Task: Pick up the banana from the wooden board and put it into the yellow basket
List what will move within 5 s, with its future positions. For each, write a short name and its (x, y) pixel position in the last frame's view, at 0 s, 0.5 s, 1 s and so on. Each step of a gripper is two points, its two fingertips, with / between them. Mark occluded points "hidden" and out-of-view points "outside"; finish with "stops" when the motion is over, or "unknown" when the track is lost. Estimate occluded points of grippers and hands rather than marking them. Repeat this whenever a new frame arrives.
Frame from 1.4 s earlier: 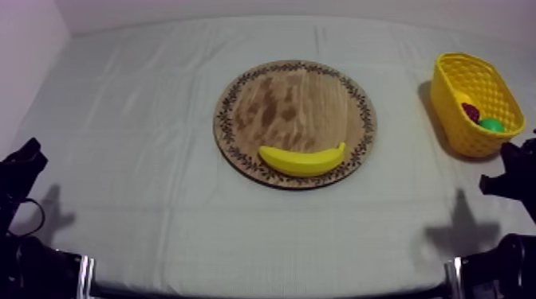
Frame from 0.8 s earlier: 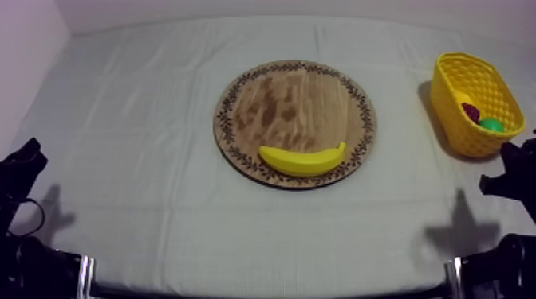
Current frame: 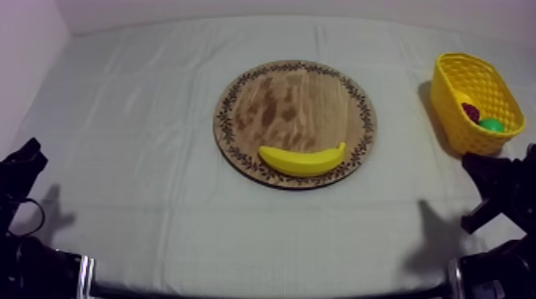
yellow banana: (301, 162) (301, 162) (301, 162) (301, 162) (301, 162) (301, 162) (301, 162) (301, 163) (301, 165) (301, 164) (301, 144)
robot's right gripper: (457, 157)/(457, 157) (443, 167)/(443, 166) (432, 133)/(432, 133) (371, 96)/(371, 96) (316, 92)/(317, 89) (312, 110)/(319, 62) (310, 138)/(317, 82) (308, 183)/(313, 133) (298, 191)/(304, 150) (294, 181)/(298, 163) (297, 168)/(300, 149)

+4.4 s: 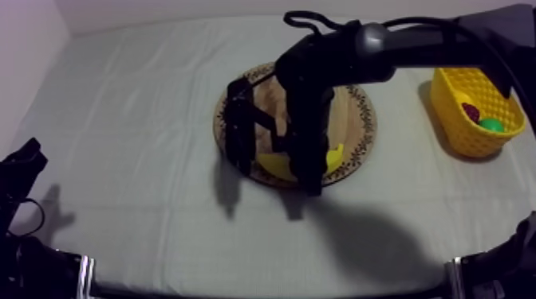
yellow banana: (301, 166) (301, 157) (304, 90) (315, 41) (374, 37) (464, 41) (508, 68) (498, 89) (483, 96) (477, 99) (477, 99)
robot's right gripper: (295, 184)/(299, 162) (296, 174)/(299, 156) (304, 121)/(308, 100) (317, 74)/(321, 51) (357, 60)/(367, 43) (440, 53)/(455, 45) (488, 71)/(503, 68) (467, 94)/(483, 92) (443, 112)/(476, 110) (458, 93)/(491, 92) (479, 85)/(489, 83)

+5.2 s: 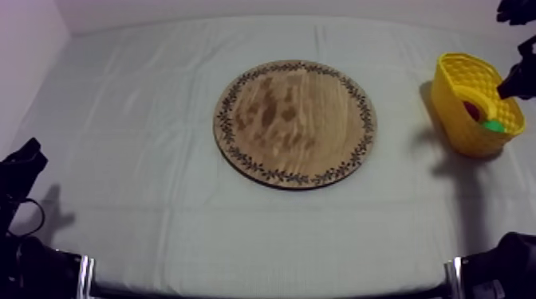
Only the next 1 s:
robot's right gripper: (491, 91)/(495, 91) (501, 115)/(501, 115) (491, 144)/(491, 144)

